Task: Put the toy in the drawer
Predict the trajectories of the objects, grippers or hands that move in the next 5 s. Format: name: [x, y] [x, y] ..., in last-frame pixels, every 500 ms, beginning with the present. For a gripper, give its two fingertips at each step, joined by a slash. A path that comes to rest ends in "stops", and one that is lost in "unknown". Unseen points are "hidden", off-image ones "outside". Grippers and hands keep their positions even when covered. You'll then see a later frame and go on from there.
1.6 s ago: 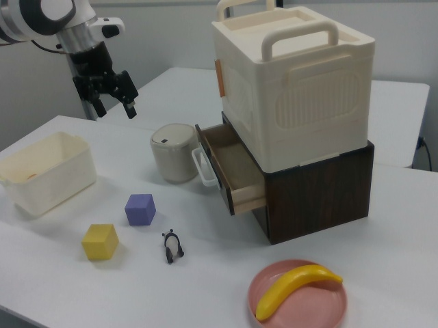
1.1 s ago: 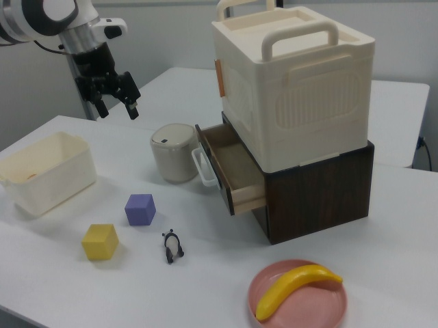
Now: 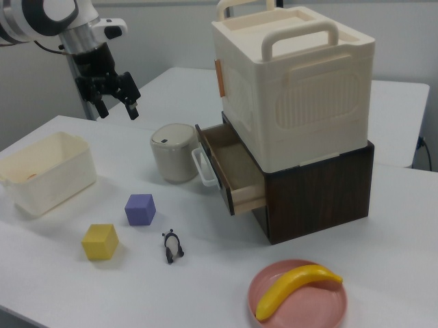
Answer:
gripper: [136, 119]/[109, 118] [136, 119]/[109, 118] [136, 119]/[109, 119] [143, 145]/[116, 145] [161, 172]/[135, 173] [150, 187]/[123, 189] [164, 213]/[136, 215] [182, 224]/[152, 230] [192, 231]/[158, 245] [193, 241]/[160, 257] [194, 249]/[160, 265]

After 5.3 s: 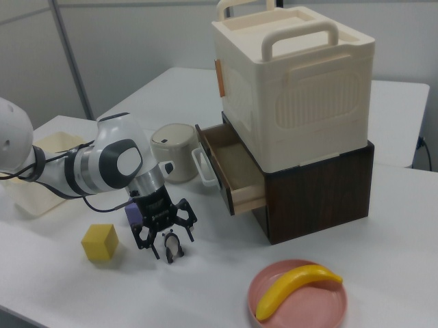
black and white penguin toy: [173, 246] [173, 245] [174, 244] [171, 239] [160, 222] [157, 199] [159, 170] [175, 153] [204, 148] [222, 145] [228, 145]
gripper: [193, 242]/[162, 258] [188, 246]/[171, 256] [185, 246]/[173, 253] [185, 245]/[173, 252] [173, 229]/[160, 234] [155, 198]/[141, 203] [159, 162]/[144, 167] [187, 152]/[173, 157] [221, 152]/[207, 158] [239, 151]/[226, 157] [243, 152]/[230, 157]

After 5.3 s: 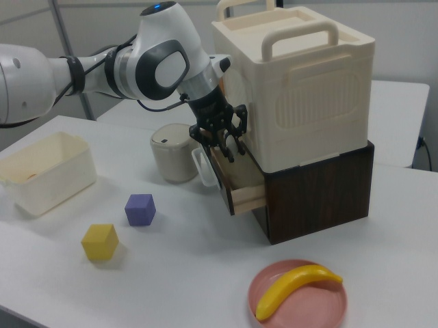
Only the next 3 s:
black and white penguin toy: [231, 145] [246, 162] [257, 175] stops
gripper: [243, 149]/[230, 155] [245, 146]/[224, 155] [243, 144]/[219, 154] [193, 127]/[163, 137] [167, 125]/[135, 131] [153, 133]/[126, 133] [135, 125]/[108, 124]

